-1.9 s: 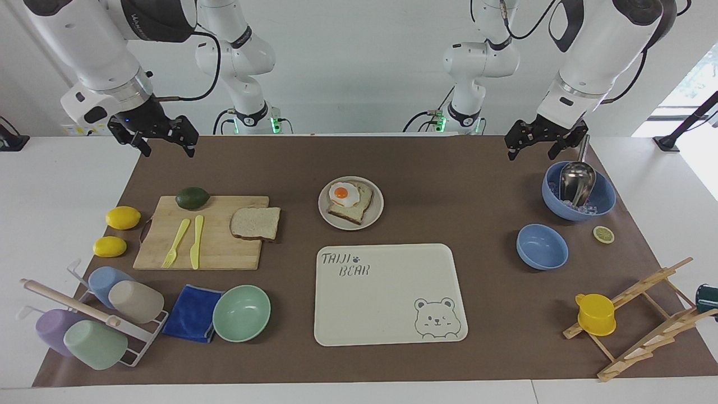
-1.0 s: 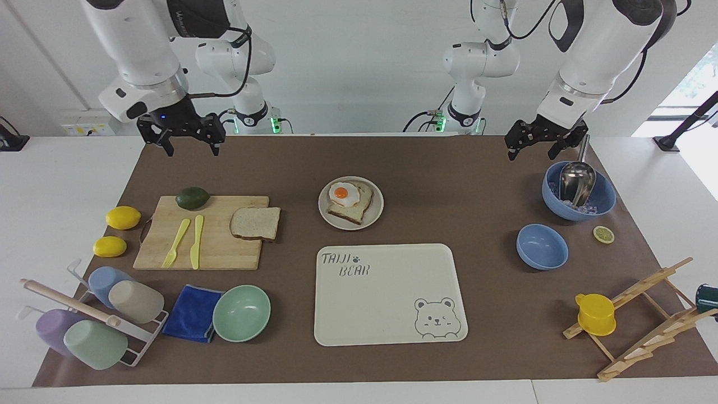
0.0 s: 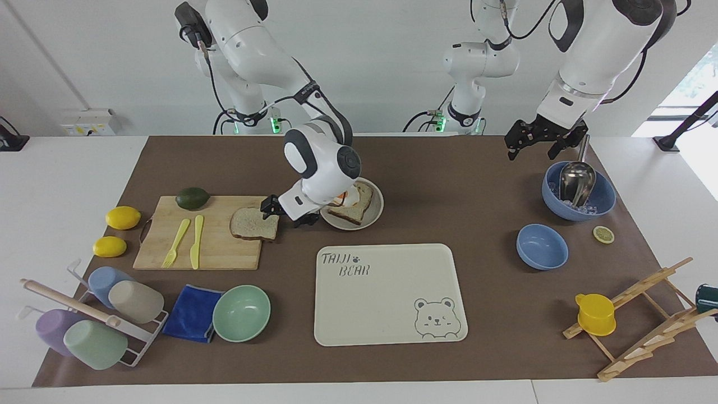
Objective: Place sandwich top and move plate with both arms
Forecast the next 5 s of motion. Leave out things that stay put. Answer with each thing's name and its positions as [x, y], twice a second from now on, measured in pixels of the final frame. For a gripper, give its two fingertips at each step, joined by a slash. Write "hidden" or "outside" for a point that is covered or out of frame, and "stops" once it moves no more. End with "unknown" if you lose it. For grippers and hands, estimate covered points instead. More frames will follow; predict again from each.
plain bread slice: [255, 223] [253, 223] [248, 223] [251, 221] [279, 210] [316, 202] [340, 195] [344, 191] [347, 194] stops
robot's left gripper: [513, 157]/[551, 156] [513, 157]/[551, 156] [520, 158]/[557, 156] [521, 158]/[558, 156] [522, 158]/[559, 156] [522, 159]/[559, 156] [521, 162]/[558, 160] [522, 164]/[558, 161] [524, 166]/[560, 163] [521, 167]/[557, 165] [492, 178]/[525, 177]
robot's right gripper: [265, 217]/[293, 225] [261, 217]/[288, 224] [259, 217]/[274, 221] [263, 216]/[267, 217] [294, 198]/[297, 199] [330, 193]/[332, 193] [352, 183]/[354, 184] [356, 180]/[358, 180] [358, 184]/[366, 186] [353, 179]/[381, 185] [298, 174]/[334, 180]

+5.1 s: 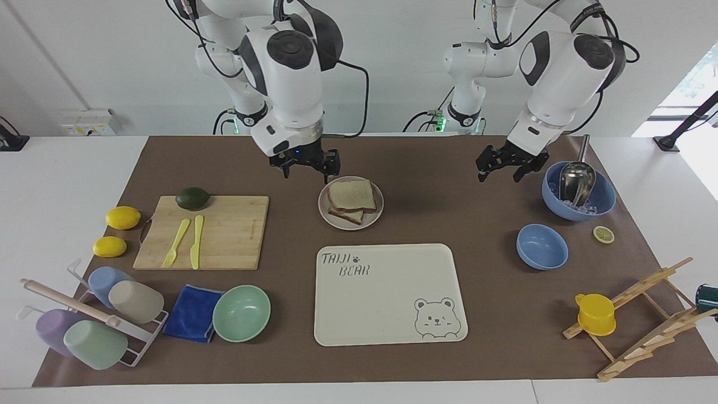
plain bread slice: [351, 195] [351, 195] [351, 195] [351, 195] [351, 195] [351, 195] [351, 195] [353, 195] [354, 196] [361, 200] [370, 216]
round white plate: [351, 203] [351, 203] [351, 203] [351, 203] [351, 203] [351, 203] [351, 203] [352, 203] [353, 204] [360, 209] [368, 225]
egg-topped bread slice: [350, 202] [350, 202] [350, 202] [350, 202] [350, 202] [350, 202] [350, 202] [351, 202] [352, 203] [359, 209] [367, 225]
robot's left gripper: [483, 179]/[516, 179] [419, 184]/[449, 186] [395, 192]/[423, 194] [383, 198]/[408, 199] [379, 201]/[401, 202] [377, 201]/[394, 202] [379, 202]/[389, 203] [381, 203]/[386, 203] [382, 203]/[383, 203] [391, 204]/[392, 204] [404, 218]/[405, 218]
robot's right gripper: [288, 176]/[324, 181] [199, 175]/[237, 179] [166, 163]/[204, 166] [152, 162]/[191, 163] [156, 157]/[194, 156] [148, 159]/[186, 159] stops

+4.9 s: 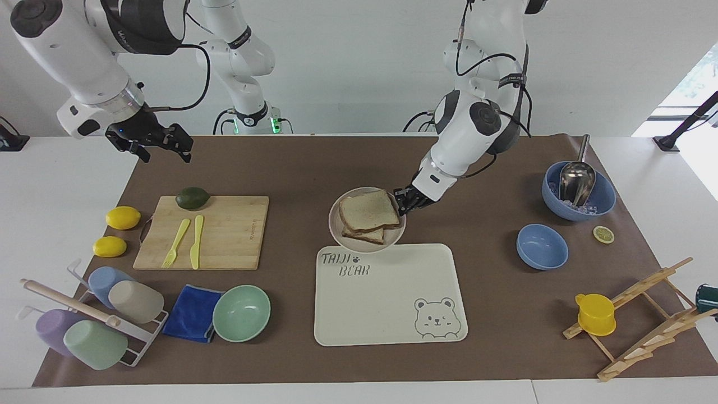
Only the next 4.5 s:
plain bread slice: [368, 211] [380, 251] [388, 279] stops
round white plate: [367, 220] [378, 260] [387, 290] stops
egg-topped bread slice: [366, 220] [377, 261] [386, 290] stops
robot's left gripper: [402, 214]/[403, 214] [413, 250]/[414, 250] [420, 276]/[421, 276] [421, 279]/[422, 278] [433, 285]/[455, 279] [486, 263]/[515, 255] [516, 217]/[549, 210] [521, 164]/[556, 161] [515, 167]/[551, 167] [523, 159]/[561, 158]

